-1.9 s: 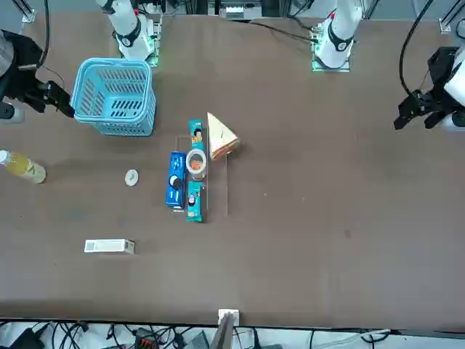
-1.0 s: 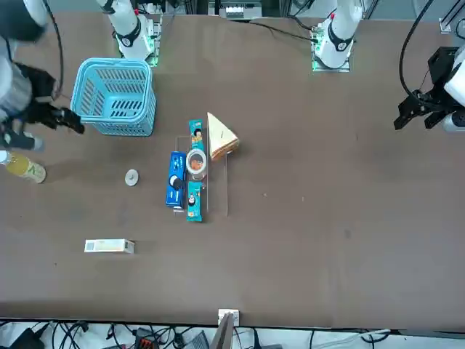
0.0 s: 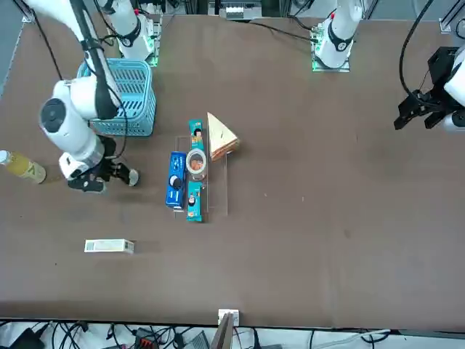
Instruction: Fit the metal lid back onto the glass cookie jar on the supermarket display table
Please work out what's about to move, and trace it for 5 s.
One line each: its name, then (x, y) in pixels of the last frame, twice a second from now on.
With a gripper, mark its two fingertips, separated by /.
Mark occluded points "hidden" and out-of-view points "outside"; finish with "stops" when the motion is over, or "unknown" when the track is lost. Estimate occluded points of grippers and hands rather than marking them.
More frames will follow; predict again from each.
round metal lid: (132, 177) (132, 177) (132, 177) (132, 177) (132, 177) (132, 178) (132, 180) (131, 179) (148, 170) (172, 160) (186, 156)
left gripper: (130, 181)/(109, 179) (142, 180)/(124, 179) (142, 179)/(124, 178) (141, 178)/(125, 178) (140, 178)/(126, 177) (137, 177)/(128, 177) (135, 179)/(128, 178) (135, 178)/(127, 177) (152, 170)/(145, 168) (176, 160)/(168, 157) (190, 156)/(182, 153)

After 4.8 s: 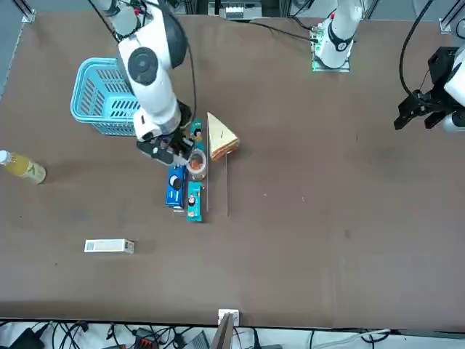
round metal lid: (184, 155) (188, 157) (192, 159) (196, 160) stops
left gripper: (187, 155)/(180, 152) (192, 156)/(185, 154) (196, 158)/(189, 155) (200, 159)/(193, 156) stops

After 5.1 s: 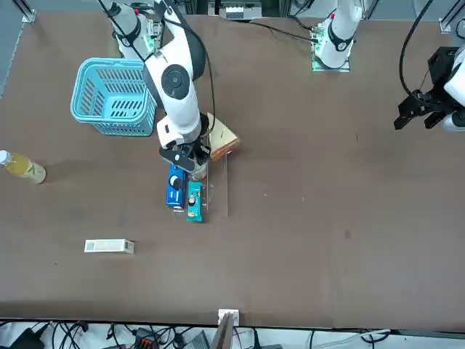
left gripper: (201, 161)/(193, 159) (201, 161)/(193, 159) (201, 161)/(193, 159) (201, 161)/(193, 159) (201, 161)/(193, 159) (201, 161)/(193, 159) (205, 163)/(190, 157) (206, 161)/(187, 155) (196, 155)/(176, 149) (164, 148)/(140, 141) (111, 125)/(82, 120)

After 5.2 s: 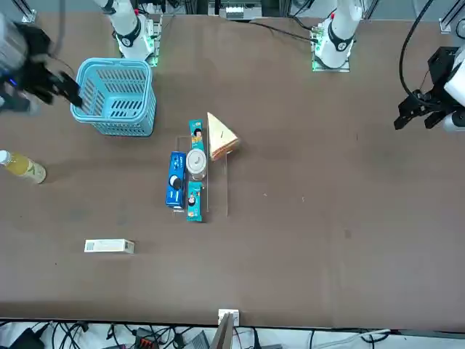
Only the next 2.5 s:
left gripper: (81, 105)/(50, 102) (73, 89)/(39, 89) (78, 94)/(45, 95) (81, 101)/(48, 103) (76, 105)/(44, 105) (73, 106)/(42, 104)

